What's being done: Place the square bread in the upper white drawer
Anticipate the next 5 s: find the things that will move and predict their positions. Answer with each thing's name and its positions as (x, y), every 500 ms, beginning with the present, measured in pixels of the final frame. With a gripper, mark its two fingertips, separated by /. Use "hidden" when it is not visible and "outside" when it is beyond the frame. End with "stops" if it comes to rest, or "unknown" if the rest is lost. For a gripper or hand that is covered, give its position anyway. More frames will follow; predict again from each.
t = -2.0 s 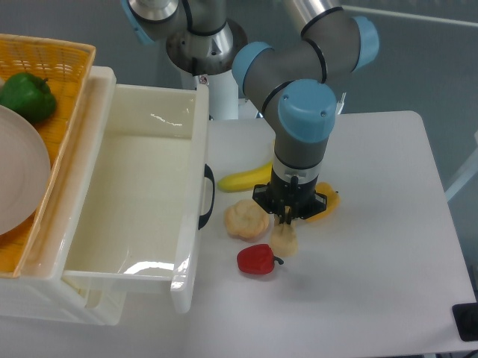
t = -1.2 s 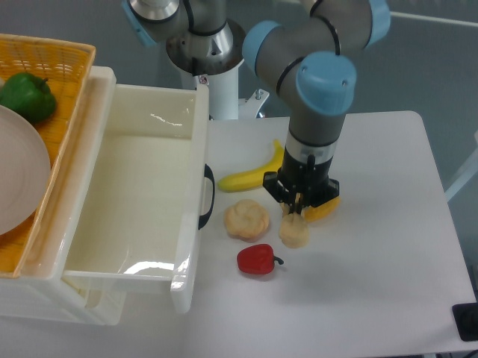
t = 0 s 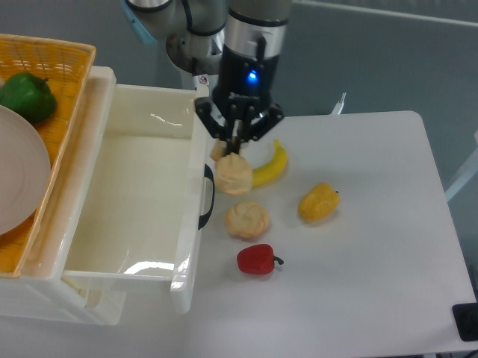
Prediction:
square bread: (232, 169) (170, 162) (152, 171) (142, 173) (137, 173) (134, 168) (146, 169) (156, 180) (163, 189) (169, 191) (176, 190)
gripper: (239, 161)/(230, 161) (179, 150)/(169, 149) (164, 163)/(151, 160) (167, 166)/(139, 161) (167, 168)/(137, 162) (181, 166)/(130, 156) (197, 165)/(144, 158) (207, 170)/(154, 164) (210, 184)/(158, 178) (221, 183)/(170, 179) (228, 181)/(176, 178)

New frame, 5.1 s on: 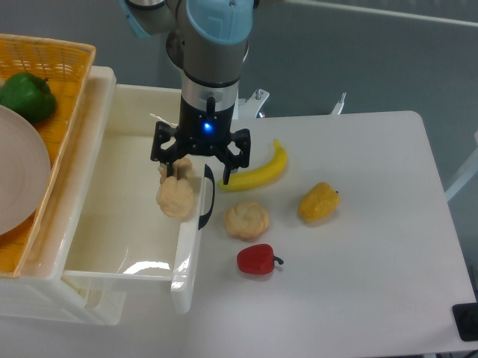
square bread: (176, 190) (163, 181) (159, 185) (167, 189) (177, 192) (176, 187) (163, 174) (160, 171) (168, 173) (175, 176) (171, 150)
gripper: (228, 181)/(176, 177) (208, 170)/(155, 165) (207, 178)/(156, 173) (214, 180)/(163, 176) (229, 182)/(178, 179) (229, 176)/(178, 174) (216, 162)/(164, 159) (200, 155)/(149, 149) (197, 165)/(146, 160) (218, 167)/(168, 164) (223, 165)/(172, 162)

